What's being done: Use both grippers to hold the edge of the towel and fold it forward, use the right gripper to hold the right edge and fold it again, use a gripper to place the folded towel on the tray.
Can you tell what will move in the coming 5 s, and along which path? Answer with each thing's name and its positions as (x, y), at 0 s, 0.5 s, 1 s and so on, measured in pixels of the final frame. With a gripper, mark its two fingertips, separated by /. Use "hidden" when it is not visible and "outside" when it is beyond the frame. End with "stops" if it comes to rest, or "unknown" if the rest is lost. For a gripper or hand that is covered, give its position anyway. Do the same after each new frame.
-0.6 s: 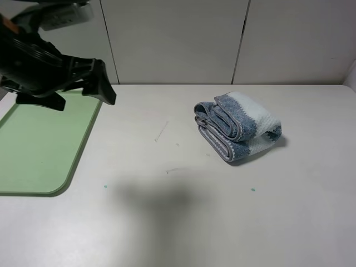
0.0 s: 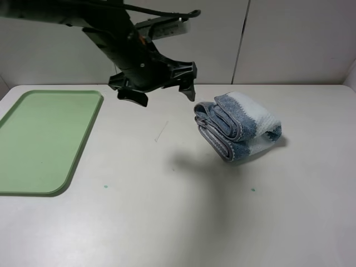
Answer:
blue and white folded towel: (238, 126) (238, 126) (238, 126) (238, 126) (240, 126) (241, 127) (243, 127) (235, 130) (213, 135) (179, 135) (129, 136)
black robot gripper: (146, 106)/(193, 101) (175, 117)/(219, 108) (193, 128)/(234, 116) (197, 138)/(237, 125) (201, 143)/(235, 132) (210, 142)/(231, 135) (219, 140)/(228, 138) (213, 140)/(220, 139) (192, 135)/(199, 135) (159, 124)/(166, 124) (108, 125)/(117, 125)

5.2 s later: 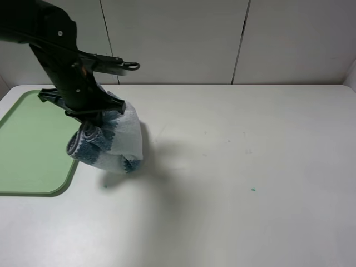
blue and white folded towel: (109, 136) (74, 126) (58, 121) (49, 120) (45, 124) (45, 129) stops
black robot gripper: (87, 126)/(97, 125) (48, 121)/(60, 120) (32, 119)/(44, 118) (24, 119)/(36, 119) (12, 122)/(38, 121) (0, 119)/(33, 117) (0, 110)/(12, 106) outside outside outside outside

